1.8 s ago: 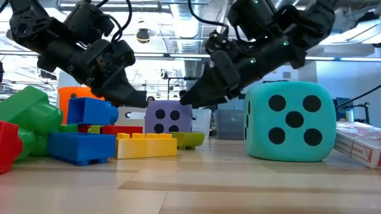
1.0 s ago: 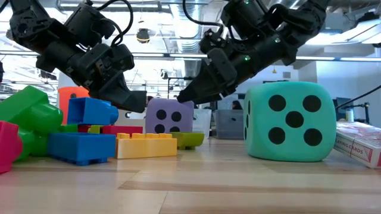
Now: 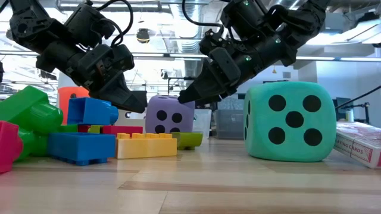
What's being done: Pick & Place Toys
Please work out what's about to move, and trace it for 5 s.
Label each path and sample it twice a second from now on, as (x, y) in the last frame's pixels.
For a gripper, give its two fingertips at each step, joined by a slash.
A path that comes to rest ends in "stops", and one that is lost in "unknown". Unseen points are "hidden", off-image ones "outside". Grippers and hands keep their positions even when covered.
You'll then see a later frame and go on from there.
purple foam die: (170, 120) (171, 121) (172, 122) (172, 122) (172, 122) (171, 122) (176, 122) (179, 122) (182, 122) (189, 86) (194, 76)
robot's left gripper: (144, 111)/(144, 111) (144, 111)/(144, 111) (144, 111)/(144, 111) (144, 111)/(144, 111) (144, 111)/(144, 111) (144, 110)/(144, 110) (158, 119)/(158, 119) (155, 110)/(155, 110) (149, 107)/(149, 107) (147, 109)/(147, 109) (149, 86)/(149, 86)
robot's right gripper: (180, 101)/(186, 107) (180, 101)/(185, 106) (174, 93)/(181, 99) (177, 100)/(185, 104) (181, 105)/(188, 108) (182, 107)/(188, 110) (180, 104)/(187, 109) (186, 110)/(189, 113) (189, 115)/(192, 116) (192, 78)/(202, 77) (193, 61)/(203, 62)

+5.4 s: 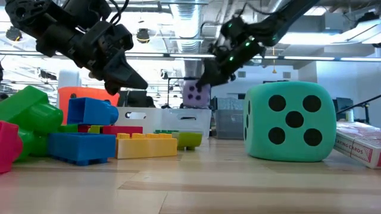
purple foam die: (196, 94) (183, 108) (186, 106) (188, 113) (190, 119) stops
teal foam die: (290, 121) (290, 121) (290, 121) (290, 121) (290, 121) (290, 121) (290, 121) (290, 121) (288, 121) (284, 121) (272, 122)
robot's left gripper: (147, 87)/(147, 87) (143, 92)/(143, 92) (141, 93)/(141, 93) (141, 93)/(141, 93) (142, 93)/(142, 93) (160, 45)/(160, 45) (227, 33)/(227, 33) (274, 33)/(274, 33) (321, 53)/(321, 53) (307, 94)/(307, 94) (285, 116)/(285, 116)
robot's right gripper: (196, 86)/(204, 87) (182, 99)/(189, 99) (180, 93)/(191, 94) (181, 86)/(191, 86) (205, 67)/(217, 63) (237, 57)/(250, 59) (260, 33)/(272, 39) (275, 43)/(287, 45) (276, 44)/(288, 46) stops

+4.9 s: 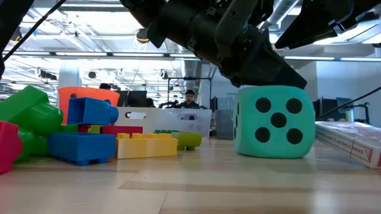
teal foam die: (274, 122) (264, 122) (240, 122) (224, 122) (208, 122) (192, 122) stops
lime green toy block: (185, 140) (185, 140) (185, 140) (176, 140) (167, 139) (158, 139) stops
robot's left gripper: (288, 114)/(288, 114) (276, 117)/(276, 117) (255, 100)/(255, 100) (214, 89)/(214, 89) (216, 95)/(216, 95) (217, 89)/(217, 89) (210, 40)/(210, 40) (179, 29)/(179, 29) (178, 31)/(178, 31) (176, 36)/(176, 36) (176, 37)/(176, 37)
robot's right gripper: (277, 46)/(288, 47) (276, 45)/(288, 47) (276, 45)/(288, 47) (270, 45)/(283, 47) (251, 52)/(263, 51) (232, 57)/(242, 54) (226, 68)/(231, 65) (238, 86)/(239, 90) (243, 103)/(244, 107) (223, 103)/(227, 103) (217, 100)/(219, 107)

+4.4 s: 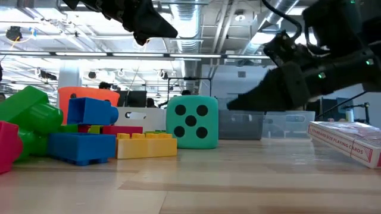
teal foam die: (192, 122) (192, 122) (192, 122) (193, 119) (195, 118) (195, 118) (203, 122) (203, 122) (196, 122) (196, 122) (190, 122)
robot's left gripper: (177, 35)/(177, 35) (176, 37)/(176, 37) (171, 47)/(171, 47) (163, 76)/(163, 76) (174, 93)/(174, 93) (186, 91)/(186, 90) (193, 97)/(193, 97) (192, 97)/(192, 97) (191, 98)/(191, 98) (190, 99)/(190, 99) (172, 82)/(172, 82)
robot's right gripper: (227, 108)/(230, 108) (218, 100)/(221, 106) (215, 96)/(214, 107) (209, 92)/(208, 103) (208, 94)/(209, 104) (209, 95)/(209, 105) (209, 96)/(210, 105) (209, 101)/(212, 108) (209, 104)/(213, 108) (221, 112)/(214, 118) (232, 107)/(216, 118)

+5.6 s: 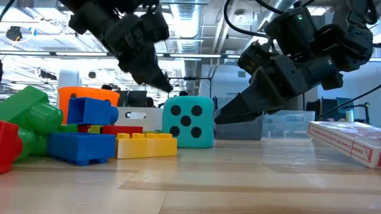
teal foam die: (188, 122) (189, 122) (188, 122) (185, 121) (191, 121) (192, 120) (192, 119) (194, 118) (196, 119) (196, 111) (195, 102)
robot's left gripper: (170, 92)/(170, 92) (172, 95)/(172, 95) (175, 93)/(175, 93) (178, 91)/(178, 91) (183, 106)/(183, 106) (183, 103)/(183, 103) stops
robot's right gripper: (222, 113)/(215, 123) (221, 123)/(218, 127) (212, 109)/(213, 116) (206, 98)/(207, 109) (204, 97)/(207, 106) (204, 95)/(211, 105) (194, 91)/(204, 99) (196, 97)/(212, 106) (202, 102)/(219, 105) (200, 106)/(213, 110) (202, 109)/(210, 112)

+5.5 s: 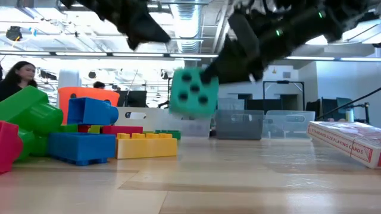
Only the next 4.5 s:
teal foam die: (194, 92) (196, 99) (165, 118) (161, 122) stops
robot's left gripper: (169, 41)/(169, 41) (144, 29)/(144, 29) (142, 55)/(142, 55) (154, 92)/(154, 92) (159, 85)/(157, 85) (148, 97)/(148, 97) (157, 91)/(157, 91) stops
robot's right gripper: (202, 77)/(211, 84) (208, 49)/(217, 53) (190, 68)/(196, 71) (204, 39)/(210, 43) (206, 54)/(214, 60) (169, 78)/(178, 82) (169, 92)/(175, 98) (166, 83)/(173, 95) (164, 81)/(171, 93) (168, 96)/(179, 103)

